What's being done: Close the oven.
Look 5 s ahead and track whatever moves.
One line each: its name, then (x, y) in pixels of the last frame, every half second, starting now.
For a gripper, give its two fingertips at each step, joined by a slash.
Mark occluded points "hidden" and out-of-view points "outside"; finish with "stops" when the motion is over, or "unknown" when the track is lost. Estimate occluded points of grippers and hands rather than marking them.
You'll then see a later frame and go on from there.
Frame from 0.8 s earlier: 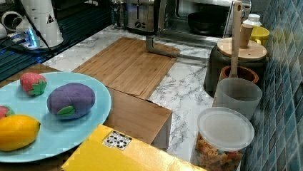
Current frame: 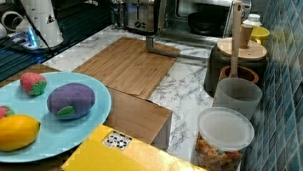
toaster oven door: (184, 46) (184, 46) (184, 46) (184, 46) (184, 46) (184, 46) (184, 46) (184, 46) (184, 46) (184, 43) (185, 38)
robot gripper: outside outside outside outside (183, 43)/(176, 37) (178, 47)/(168, 39) (172, 52)/(160, 42) (174, 50)/(162, 41) (175, 49)/(163, 40) (176, 45)/(164, 36) (178, 37)/(167, 29)

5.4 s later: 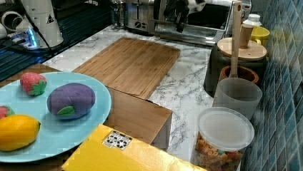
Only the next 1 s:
toaster oven door: (186, 34) (188, 27) (190, 23)
robot gripper: (179, 32)/(169, 24) (184, 20)/(174, 12) (186, 13)/(177, 6)

